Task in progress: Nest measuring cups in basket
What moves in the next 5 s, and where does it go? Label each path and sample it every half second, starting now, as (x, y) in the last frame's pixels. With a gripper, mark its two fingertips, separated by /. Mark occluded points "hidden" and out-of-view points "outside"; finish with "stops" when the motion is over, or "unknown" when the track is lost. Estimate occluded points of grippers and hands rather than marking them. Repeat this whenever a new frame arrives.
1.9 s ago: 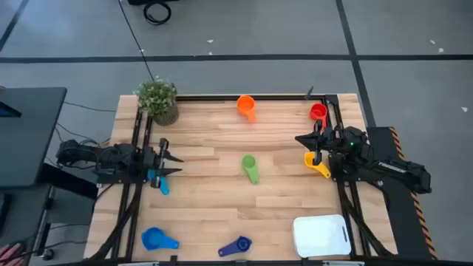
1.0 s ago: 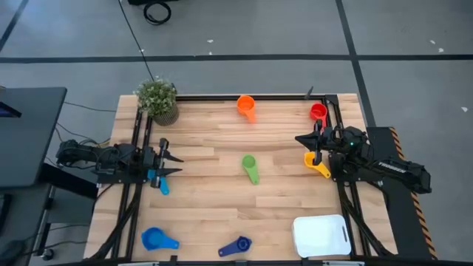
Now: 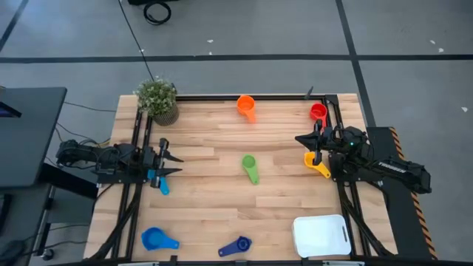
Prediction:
robot's left gripper: (184, 162)/(182, 170) (184, 161)/(182, 168) (179, 147)/(179, 154) (174, 141)/(174, 149) (179, 142)/(180, 149) stops
robot's right gripper: (295, 137)/(295, 136) (297, 134)/(297, 133) (303, 126)/(303, 125) (306, 118)/(307, 118) (278, 111)/(278, 110) (253, 101)/(256, 95) (240, 100)/(244, 95) (236, 112)/(240, 107) (238, 109)/(242, 104) stops

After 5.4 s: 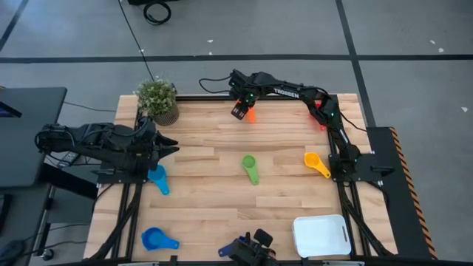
orange measuring cup: (247, 108) (247, 109) (247, 113) (247, 130) stops
robot's left gripper: (179, 143)/(180, 149) (179, 143)/(180, 149) (179, 143)/(180, 149) (179, 143)/(180, 149) (179, 144)/(180, 149) (180, 143)/(181, 149) (181, 141)/(182, 145) (179, 153)/(177, 158) (156, 152)/(156, 153) (146, 181)/(146, 181) (140, 202)/(140, 202)
robot's right gripper: (240, 111)/(244, 106) (242, 114)/(245, 109) (242, 118)/(242, 117) (242, 140)/(242, 140) (243, 143)/(243, 138) (243, 128)/(243, 122) (249, 105)/(249, 98) (258, 98)/(259, 90) (261, 104)/(261, 96) (266, 111)/(265, 102) (267, 119)/(265, 110)

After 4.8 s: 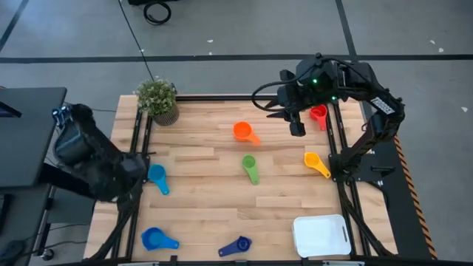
large blue measuring cup: (158, 239) (158, 239) (158, 239) (158, 239) (158, 239) (158, 240) (158, 242) (157, 243) (162, 238) (182, 211) (203, 175)
robot's left gripper: (142, 193)/(142, 193) (136, 214)/(137, 214) (137, 221)/(137, 221) (140, 223)/(142, 228) (149, 221)/(150, 227) (151, 227)/(152, 234) (151, 227)/(151, 233) (152, 231)/(152, 232) (153, 230)/(153, 230) (172, 204)/(172, 204) (195, 162)/(195, 163)
robot's right gripper: (267, 117)/(266, 108) (262, 119)/(260, 110) (261, 122)/(260, 113) (261, 122)/(260, 113) (262, 128)/(260, 119) (262, 129)/(260, 120) (262, 129)/(260, 120) (262, 129)/(260, 120) (270, 128)/(268, 118) (284, 124)/(282, 115) (287, 122)/(285, 113)

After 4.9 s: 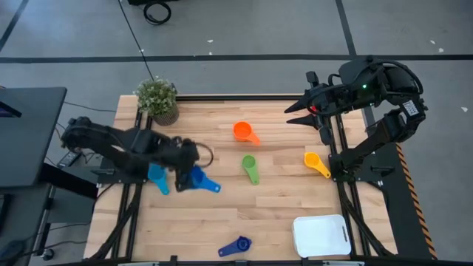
large blue measuring cup: (201, 180) (208, 158) (226, 140) (239, 131) (245, 128) (242, 133) stops
robot's left gripper: (193, 168)/(193, 169) (200, 148)/(200, 149) (220, 130)/(220, 131) (239, 117)/(239, 117) (240, 120)/(240, 121) (236, 125)/(236, 125) (235, 125)/(236, 127) (231, 124)/(232, 127) (239, 118)/(240, 121) (213, 116)/(214, 120) (172, 124)/(173, 128)
robot's right gripper: (287, 122)/(285, 113) (288, 122)/(286, 113) (295, 124)/(292, 114) (301, 122)/(298, 113) (302, 124)/(299, 115) (302, 125)/(299, 115) (302, 125)/(299, 115) (302, 125)/(299, 115) (304, 128)/(301, 118) (299, 141)/(295, 132) (298, 143)/(294, 135)

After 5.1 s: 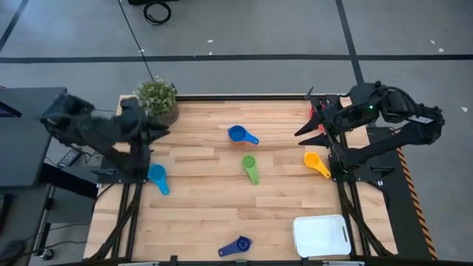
robot's left gripper: (170, 129)/(171, 133) (168, 154)/(169, 158) (168, 162)/(169, 165) stops
robot's right gripper: (298, 144)/(294, 136) (294, 150)/(291, 142) (291, 114)/(295, 110) (302, 107)/(308, 105) (308, 109)/(314, 108) (310, 112)/(316, 111) (309, 113)/(314, 112) (304, 116)/(309, 115) (309, 112)/(315, 111) stops

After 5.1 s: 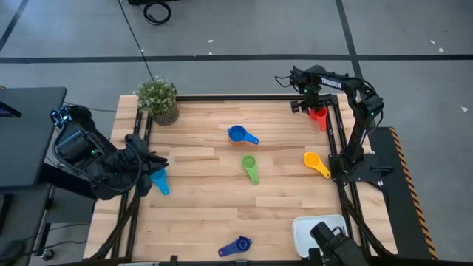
red measuring cup: (319, 115) (319, 115) (317, 117) (310, 118) (294, 119) (265, 121) (247, 125) (244, 130) stops
robot's left gripper: (168, 161)/(169, 165) (168, 161)/(169, 165) (168, 161)/(169, 165) (168, 161)/(169, 165) (168, 161)/(169, 165) (168, 161)/(169, 165) (169, 163)/(171, 167) (170, 164)/(171, 168) (170, 164)/(171, 167) (170, 164)/(171, 168) (177, 154)/(179, 157)
robot's right gripper: (310, 115)/(315, 114) (310, 115)/(315, 114) (310, 117)/(310, 116) (304, 117)/(304, 117) (283, 118)/(283, 118) (247, 120)/(247, 120) (238, 130)/(238, 129) (240, 136)/(240, 136) (242, 135)/(242, 132) (246, 136)/(245, 133) (254, 122)/(254, 122)

